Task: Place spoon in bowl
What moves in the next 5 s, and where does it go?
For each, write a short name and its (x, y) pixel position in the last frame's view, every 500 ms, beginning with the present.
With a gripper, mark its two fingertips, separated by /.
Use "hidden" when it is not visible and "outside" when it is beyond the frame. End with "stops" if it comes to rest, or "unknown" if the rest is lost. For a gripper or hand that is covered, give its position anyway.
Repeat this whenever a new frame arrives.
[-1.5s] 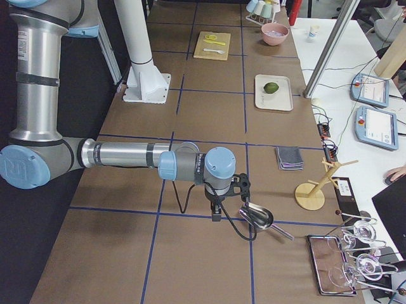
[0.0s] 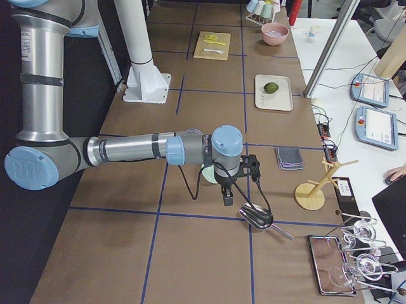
light green bowl: (216, 173) (216, 173) (216, 173) (216, 173) (216, 173) (222, 148) (230, 118) (228, 95) (222, 85) (219, 85) (217, 85)
robot's left gripper: outside outside outside outside outside outside outside outside outside outside outside/(234, 2)
robot's right gripper: (224, 180)/(227, 202) (229, 162)/(228, 181) (223, 167)/(222, 184) (217, 172)/(216, 189) (216, 178)/(216, 184) (220, 164)/(220, 165) (229, 116)/(229, 117) (220, 92)/(220, 93) (215, 90)/(215, 91) (216, 86)/(213, 91) (223, 80)/(219, 91)

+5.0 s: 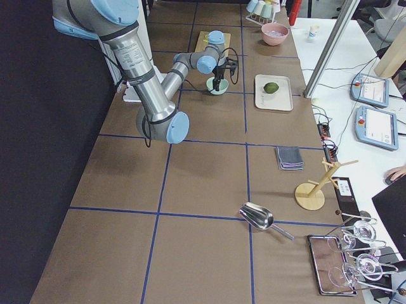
robot's left gripper: outside/(234, 2) (228, 19)/(229, 25) (218, 36)/(219, 43) (212, 43)/(213, 50) (212, 46)/(213, 53) stops
robot's right gripper: (223, 80)/(219, 91) (231, 89)/(229, 99) (235, 97)/(235, 109) stops

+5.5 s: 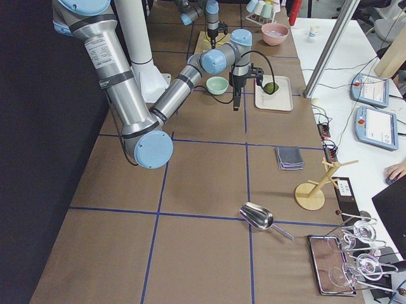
white spoon: hidden hidden hidden (206, 67) (206, 70) (208, 75) (209, 80) (212, 85) stops
robot's left gripper: (213, 50)/(213, 52) (213, 49)/(213, 51) (214, 51)/(214, 52) (209, 62)/(209, 63) (207, 73)/(208, 74) (210, 79)/(210, 81) (210, 80)/(211, 81) (213, 73)/(216, 80) (223, 47)/(225, 54) (233, 18)/(232, 26) outside/(232, 4)
robot's right gripper: (236, 97)/(236, 110) (236, 98)/(236, 110) (236, 98)/(236, 111) (237, 106)/(238, 119) (238, 126)/(241, 141) (237, 137)/(241, 154) (237, 138)/(241, 155) (237, 139)/(241, 156) (231, 151)/(235, 170) (226, 181)/(231, 203) (228, 192)/(232, 215)

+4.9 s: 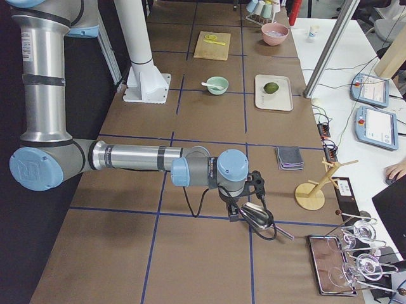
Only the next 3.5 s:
robot's left gripper: (235, 3)/(233, 9) outside outside outside outside stops

